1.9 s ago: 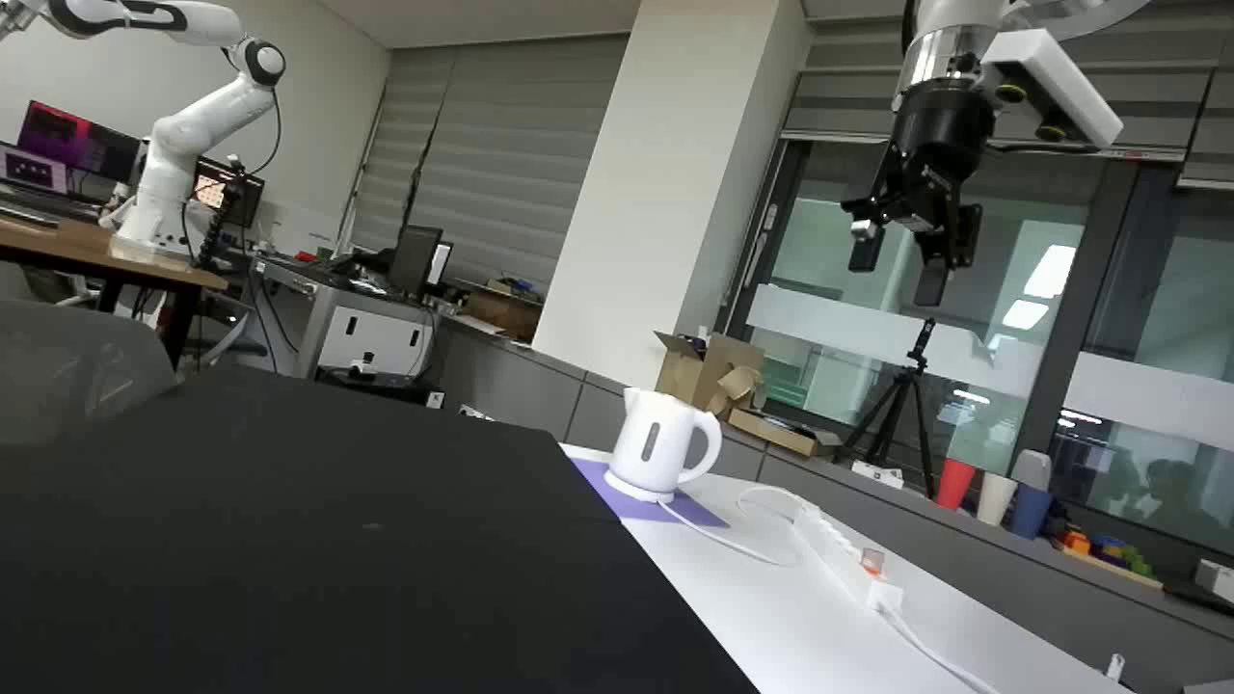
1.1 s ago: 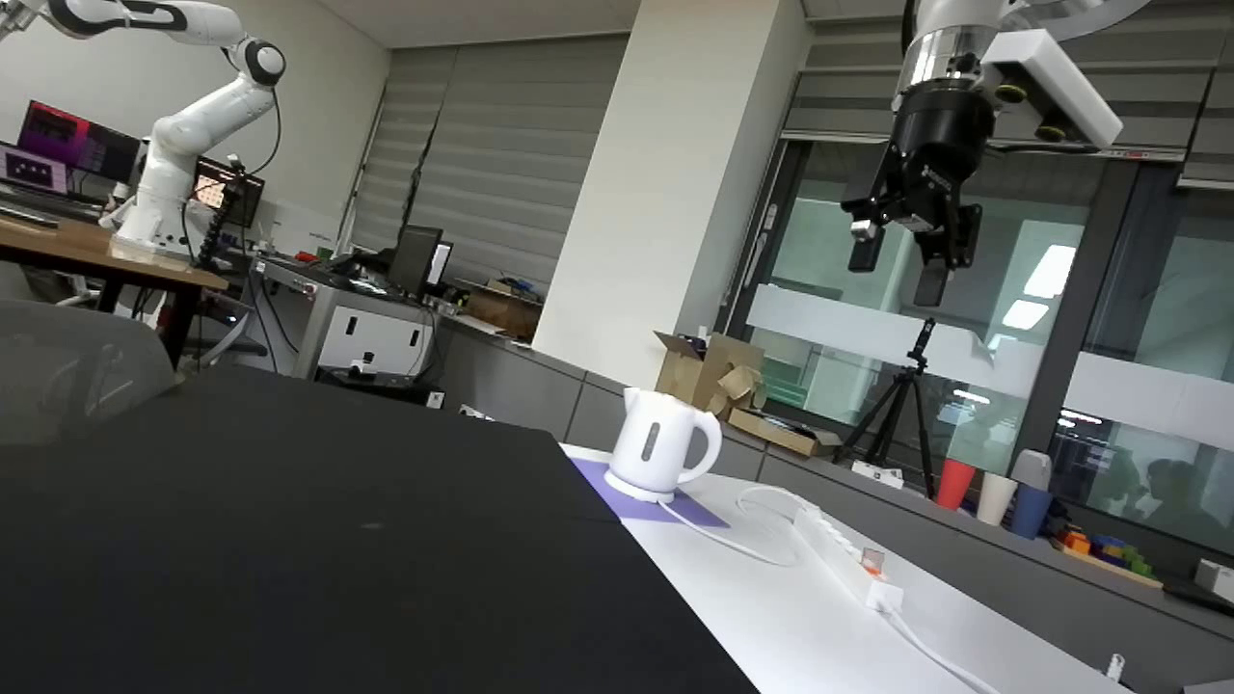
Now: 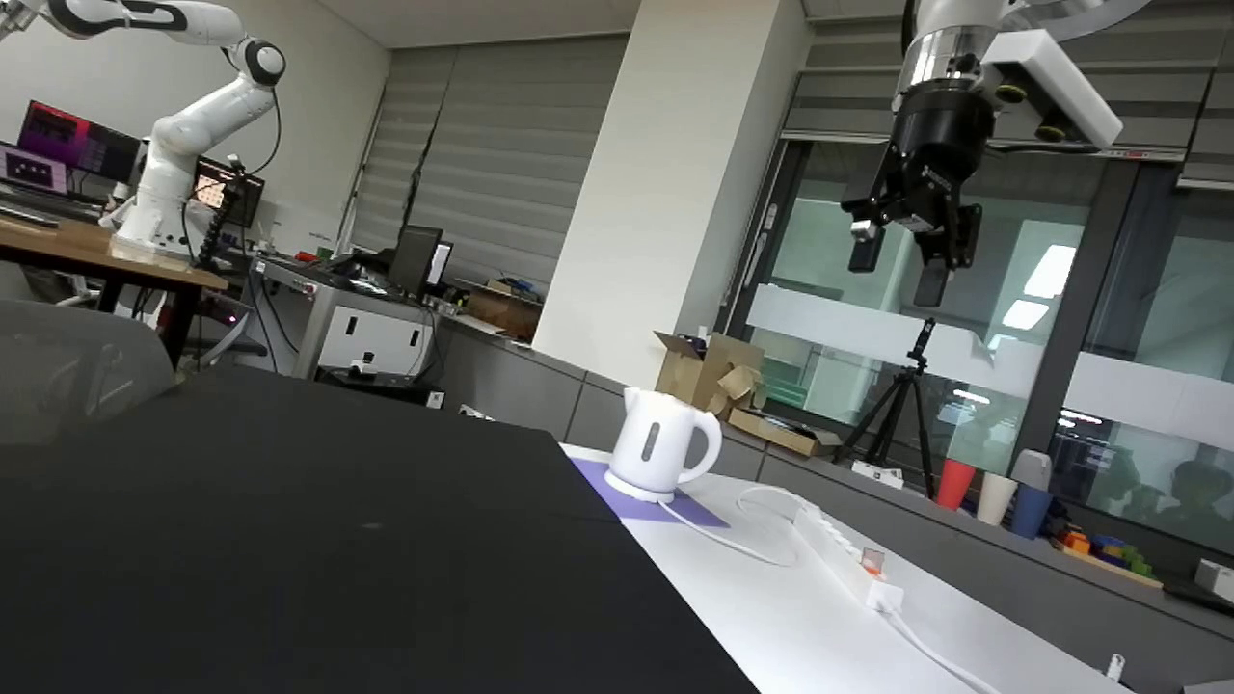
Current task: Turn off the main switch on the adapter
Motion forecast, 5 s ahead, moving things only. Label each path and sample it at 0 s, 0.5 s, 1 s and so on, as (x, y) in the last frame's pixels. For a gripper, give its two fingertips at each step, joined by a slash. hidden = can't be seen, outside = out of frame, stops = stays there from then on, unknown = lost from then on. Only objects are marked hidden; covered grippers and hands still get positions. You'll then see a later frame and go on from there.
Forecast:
gripper: (922, 304)/(864, 274) (919, 336)/(861, 313) (904, 403)/(866, 392) (921, 431)/(913, 429) (924, 431)/(924, 431) (924, 434)/(923, 434) (928, 498)/(928, 498) (924, 551)/(924, 551) (902, 568)/(901, 568) (895, 568)/(895, 568) (890, 572)/(890, 572)

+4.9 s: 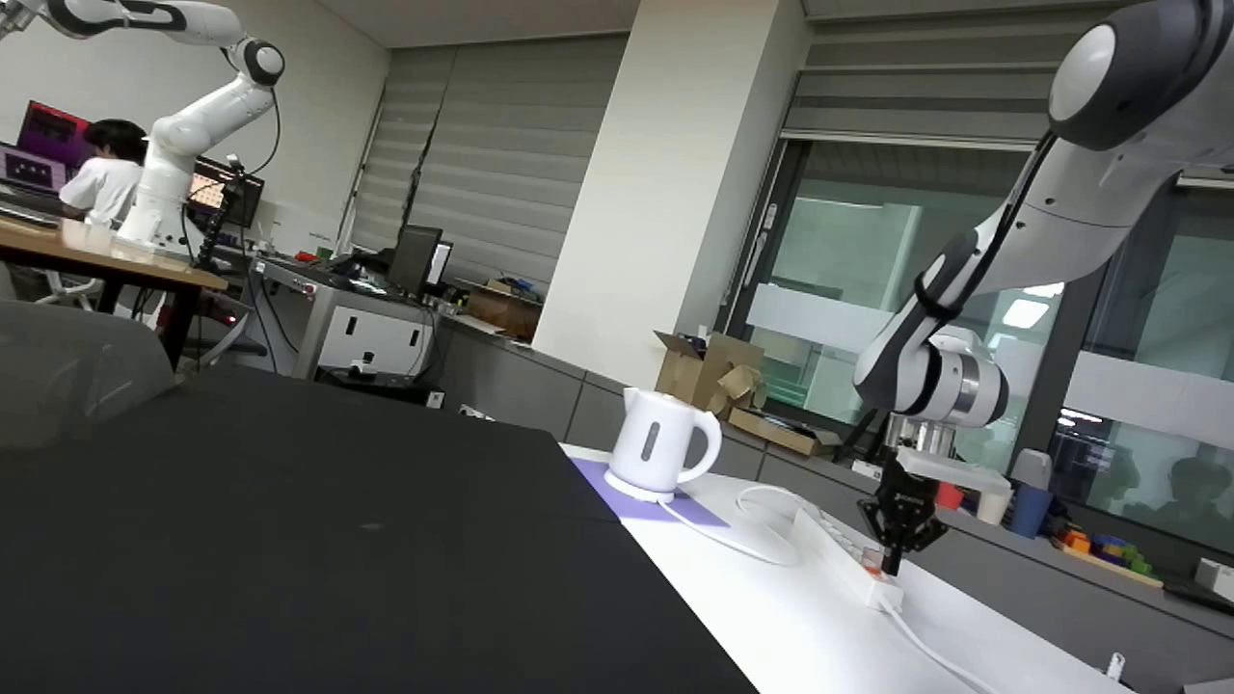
gripper: (892, 571)/(891, 571) (888, 572)/(887, 572) (888, 572)/(888, 572) (886, 573)/(885, 573) (881, 574)/(880, 574) (880, 575)/(880, 574) (874, 573)/(873, 573) (862, 571)/(861, 572) (855, 540)/(855, 540) (862, 491)/(861, 491) (868, 451)/(868, 451)

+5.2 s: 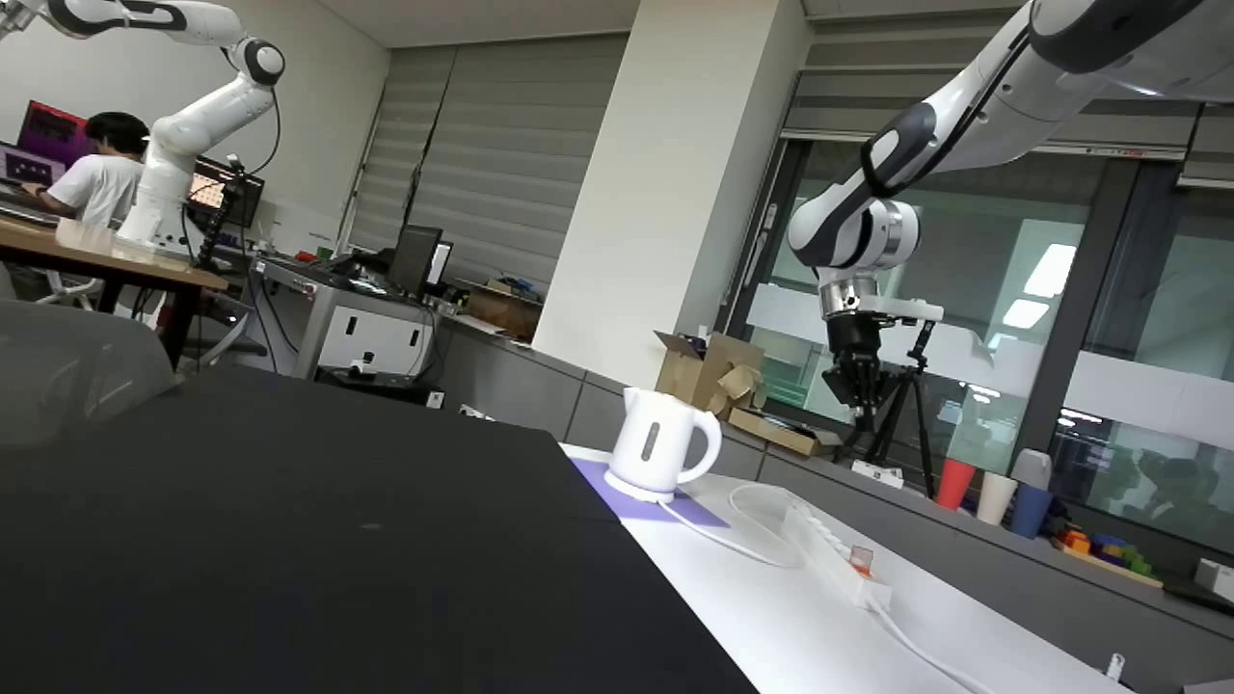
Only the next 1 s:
gripper: (866, 432)/(866, 432) (850, 400)/(828, 398) (849, 388)/(809, 382)

